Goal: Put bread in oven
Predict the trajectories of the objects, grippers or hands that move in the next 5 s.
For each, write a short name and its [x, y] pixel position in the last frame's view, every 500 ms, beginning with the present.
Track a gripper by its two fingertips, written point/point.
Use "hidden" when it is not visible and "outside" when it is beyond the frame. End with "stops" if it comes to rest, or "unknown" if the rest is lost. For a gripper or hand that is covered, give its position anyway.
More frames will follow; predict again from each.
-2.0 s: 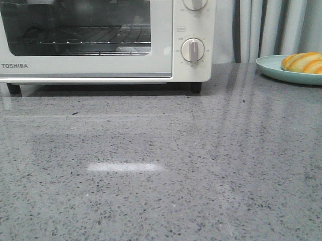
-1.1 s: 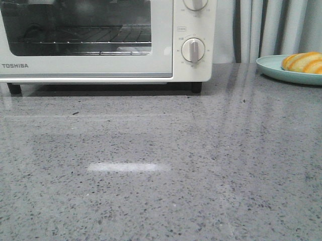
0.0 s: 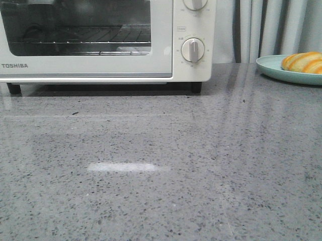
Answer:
oven door with glass window: [86, 38] [86, 38] [86, 38] [86, 38] [86, 38] [86, 38] [86, 38] [86, 38] [87, 39] [86, 64] [86, 102]

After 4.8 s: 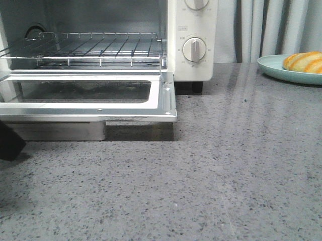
croissant-shaped bread: [306, 63] [306, 63] [306, 63] [306, 62] hidden hidden [76, 11] [82, 26] [86, 35] stops
right gripper: outside outside outside [315, 72]/[320, 63] outside outside [96, 22]/[106, 15] [87, 30]/[102, 23] outside outside outside

